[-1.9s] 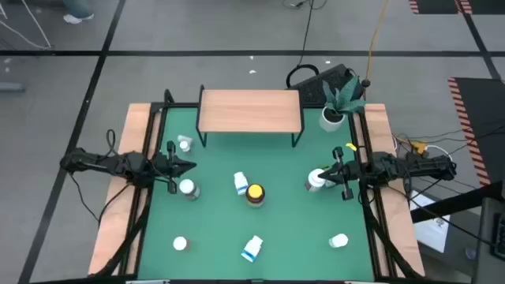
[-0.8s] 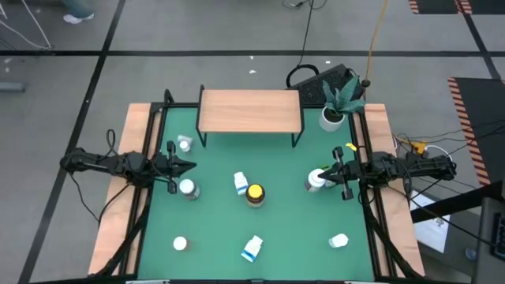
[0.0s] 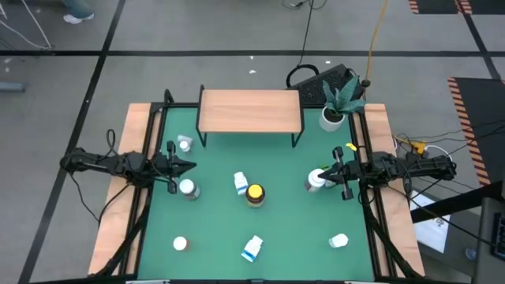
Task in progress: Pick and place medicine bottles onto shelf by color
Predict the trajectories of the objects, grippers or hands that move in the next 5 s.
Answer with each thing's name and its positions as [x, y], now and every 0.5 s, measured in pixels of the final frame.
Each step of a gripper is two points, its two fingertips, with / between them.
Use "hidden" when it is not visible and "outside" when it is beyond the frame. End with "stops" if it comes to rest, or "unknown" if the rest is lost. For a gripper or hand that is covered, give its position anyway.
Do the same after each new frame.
robot's left gripper: [197, 165]/[197, 166] [197, 165]/[197, 166] [197, 165]/[197, 166] [197, 165]/[197, 166] [196, 164]/[196, 164] [194, 151]/[194, 152] [191, 142]/[197, 150] [182, 140]/[191, 146] [181, 140]/[190, 146] [180, 142]/[188, 147] [181, 139]/[187, 143]
robot's right gripper: [317, 178]/[317, 178] [317, 178]/[317, 178] [317, 178]/[317, 178] [322, 173]/[322, 173] [321, 159]/[321, 159] [328, 143]/[328, 142] [315, 155]/[316, 145] [305, 155]/[310, 142] stops

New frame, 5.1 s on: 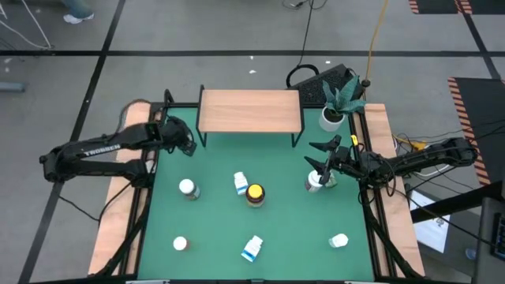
robot's left gripper: [181, 133]/[188, 137] [188, 90]/[195, 94] [206, 85]/[213, 90] [206, 87]/[213, 92] [209, 85]/[216, 91] [198, 85]/[210, 94] [198, 139]/[204, 150] [194, 178]/[197, 189] [192, 179]/[193, 191] [186, 177]/[188, 189] [185, 172]/[190, 188]
robot's right gripper: [304, 156]/[309, 144] [305, 156]/[309, 144] [304, 157]/[308, 145] [303, 159]/[307, 147] [303, 159]/[307, 146] [303, 159]/[307, 147] [303, 160]/[307, 148] [304, 169]/[305, 155] stops

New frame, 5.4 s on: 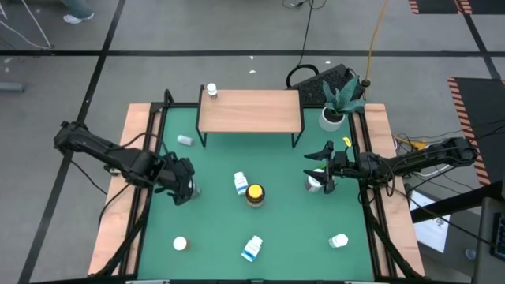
large clear bottle with white cap: [189, 189] [189, 189] [189, 189] [196, 180] [211, 156] [210, 119] [211, 106] [213, 99] stops
robot's left gripper: [187, 172]/[192, 188] [184, 175]/[189, 189] [183, 175]/[189, 190] [190, 172]/[194, 183] [205, 144]/[209, 157] [205, 105]/[210, 117] [206, 95]/[212, 105] [210, 90]/[216, 101] [206, 88]/[214, 102] [204, 85]/[212, 99] [189, 88]/[199, 103]

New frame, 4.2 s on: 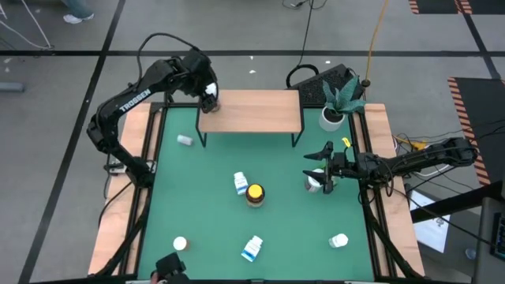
robot's left gripper: [204, 86]/[213, 100] [199, 84]/[210, 97] [179, 101]/[189, 115] [169, 128]/[181, 140] [173, 135]/[182, 148] [167, 133]/[179, 143] [165, 143]/[181, 145] [168, 145]/[180, 141] [176, 138]/[186, 130] [176, 140]/[186, 133] [179, 142]/[189, 134]

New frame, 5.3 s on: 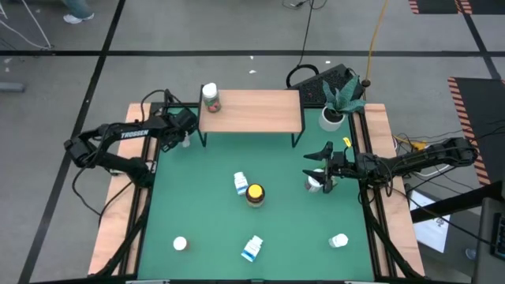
small pale lavender bottle: [185, 140] [178, 147] [175, 145] [171, 137] hidden [190, 129] [219, 148] [249, 167] [272, 181] [268, 181] [265, 180]
robot's left gripper: [177, 141]/[187, 134] [172, 143]/[178, 140] [168, 139]/[175, 136] [167, 127]/[174, 125] [181, 111]/[186, 112] [195, 119]/[196, 127] [243, 166]/[243, 176] [271, 174]/[271, 184] [279, 175]/[279, 186] [279, 173]/[279, 184] [266, 159]/[269, 174]
robot's right gripper: [302, 170]/[304, 156] [302, 170]/[304, 156] [302, 169]/[304, 156] [303, 167]/[304, 154] [288, 172]/[289, 159] [282, 177]/[281, 163] [269, 184]/[268, 169] [267, 184]/[266, 169] [270, 192]/[267, 176] [268, 187]/[267, 179] [265, 183]/[266, 174]

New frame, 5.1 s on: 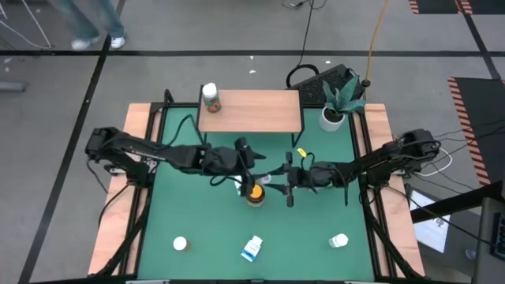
small pale lavender bottle: [264, 180] [264, 181] [264, 180] [261, 175] [237, 150] [219, 130] [207, 116] stops
robot's left gripper: [266, 158]/[269, 174] [268, 167]/[268, 184] [266, 171]/[266, 182] [265, 167]/[265, 176] [237, 140]/[241, 149] [203, 110]/[210, 115] [205, 110]/[212, 114] [205, 110]/[214, 115] [197, 124]/[207, 136] [200, 183]/[204, 196] [245, 172]/[248, 187]
robot's right gripper: [263, 184]/[263, 176] [262, 185]/[262, 176] [262, 184]/[262, 176] [261, 182]/[262, 171] [264, 176]/[268, 160] [264, 176]/[268, 161] [264, 176]/[268, 161] [265, 176]/[269, 161] [267, 178]/[270, 163] [267, 178]/[270, 162] [278, 170]/[283, 155]

